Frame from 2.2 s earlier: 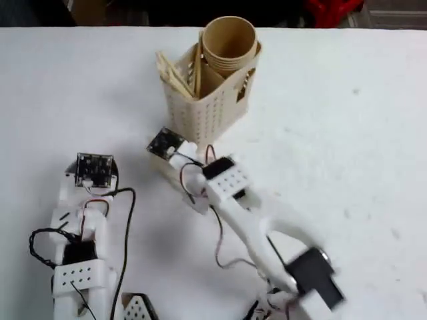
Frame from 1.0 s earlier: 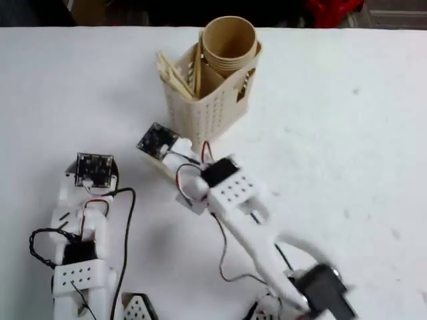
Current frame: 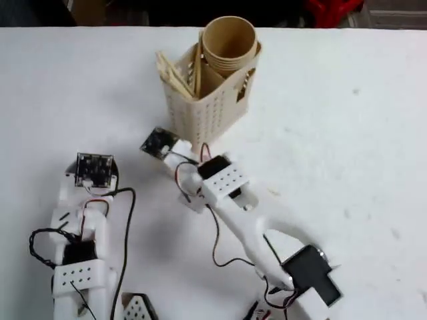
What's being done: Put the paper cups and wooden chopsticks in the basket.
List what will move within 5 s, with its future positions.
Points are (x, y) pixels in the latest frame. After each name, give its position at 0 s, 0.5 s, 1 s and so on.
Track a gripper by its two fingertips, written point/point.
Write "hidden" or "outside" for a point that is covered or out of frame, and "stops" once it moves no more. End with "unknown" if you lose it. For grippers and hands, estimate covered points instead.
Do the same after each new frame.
wooden chopstick: (200, 187) (201, 184) (203, 181) (194, 155) (169, 57) (183, 31) (191, 59) (185, 91) stops
wooden chopstick: (205, 180) (205, 180) (205, 180) (205, 180) (205, 180) (205, 180) (205, 180) (205, 180) (205, 181) (205, 181) (203, 188)
pile of wooden chopsticks: (211, 170) (210, 170) (209, 171) (209, 171) (209, 171) (209, 171) (209, 171) (209, 171) (209, 171) (209, 172) (206, 178)
right gripper: (191, 187)/(202, 175) (197, 186)/(206, 176) (201, 181)/(205, 177) (193, 159)/(197, 154) (175, 69)/(181, 65) (181, 34)/(188, 32) (194, 59)/(209, 55) (212, 97)/(234, 89) (220, 135)/(238, 126) (227, 172)/(241, 164) (224, 179)/(237, 170)

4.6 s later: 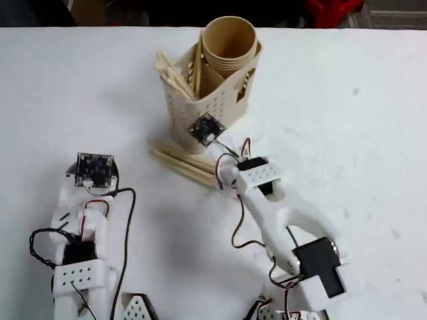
wooden chopstick: (205, 181) (202, 190) (199, 199) (198, 200) (197, 202) (195, 208) (192, 216) (189, 223) (187, 227) stops
wooden chopstick: (206, 179) (204, 187) (201, 196) (200, 197) (199, 199) stops
wooden chopstick: (207, 177) (205, 185) (203, 194) (202, 195) (202, 197) stops
wooden chopstick: (208, 173) (206, 182) (204, 191) (204, 193) (204, 194) stops
pile of wooden chopsticks: (209, 172) (206, 179) (203, 187) (202, 188) (202, 190) stops
right gripper: (228, 180)/(242, 171) (223, 179)/(236, 170) (218, 178)/(231, 169) (226, 181)/(238, 172) (224, 189)/(234, 181) (211, 199)/(221, 190) (199, 204)/(208, 193) (187, 208)/(196, 197) (181, 212)/(189, 200) (179, 218)/(187, 206) (178, 221)/(184, 210)

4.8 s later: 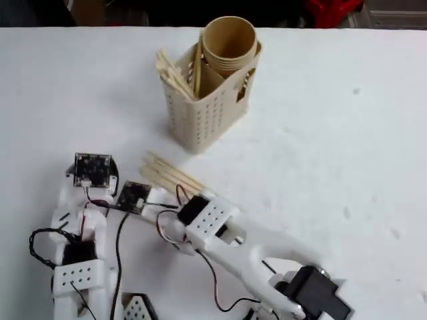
wooden chopstick: (183, 230) (188, 219) (192, 208) (191, 170) (184, 65) (177, 37) (180, 73) (184, 90) stops
wooden chopstick: (198, 201) (198, 201) (198, 201) (198, 201) (198, 201) (198, 201) (198, 201) (198, 201) (197, 199) (195, 195) (192, 190)
right gripper: (175, 225)/(182, 213) (182, 216)/(187, 207) (189, 207)/(193, 201) (188, 171)/(192, 166) (182, 67)/(187, 64) (175, 40)/(182, 37) (183, 67)/(198, 59) (185, 140)/(201, 127) (183, 183)/(194, 170) (185, 185)/(193, 176) (187, 188)/(192, 182)

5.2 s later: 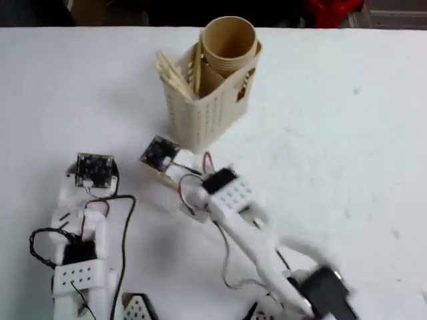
wooden chopstick: (191, 189) (200, 131) (191, 37) (180, 10) (163, 40) (165, 67) (181, 93) stops
right gripper: (187, 189)/(191, 184) (199, 135)/(204, 131) (191, 43)/(197, 41) (178, 12)/(185, 9) (176, 56)/(189, 48) (192, 88)/(212, 73) (191, 132)/(208, 117) (181, 191)/(192, 175) (183, 195)/(193, 180) (190, 194)/(198, 183) (193, 191)/(198, 185)

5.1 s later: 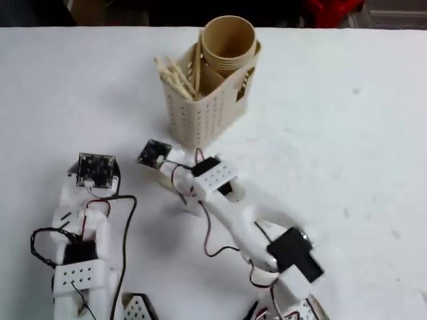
wooden chopstick: (199, 191) (197, 160) (159, 44) (168, 61) (177, 79) (185, 93) stops
right gripper: (194, 190)/(198, 185) (198, 164)/(203, 159) (157, 48)/(163, 44) (171, 65)/(182, 58) (186, 83)/(200, 73) (197, 108)/(213, 95) (195, 162)/(206, 149) (193, 195)/(202, 183) (196, 193)/(205, 181) (201, 187)/(210, 176) (204, 185)/(212, 174)

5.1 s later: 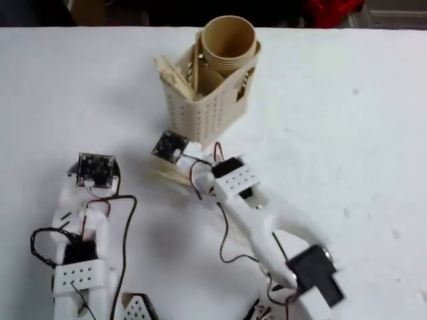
wooden chopstick: (206, 194) (204, 199) (202, 203) (202, 203) (202, 203) (198, 205) (189, 175) (184, 52) (179, 21) (195, 71) (187, 92)
pile of wooden chopsticks: (205, 191) (203, 195) (202, 199) stops
right gripper: (204, 184)/(212, 173) (199, 193)/(207, 182) (196, 198)/(204, 187) (202, 191)/(209, 180) (187, 208)/(194, 196) (191, 205)/(195, 201) (182, 174)/(186, 169) (182, 54)/(187, 50) (176, 21)/(182, 18) (183, 71)/(199, 62) (167, 170)/(179, 154)

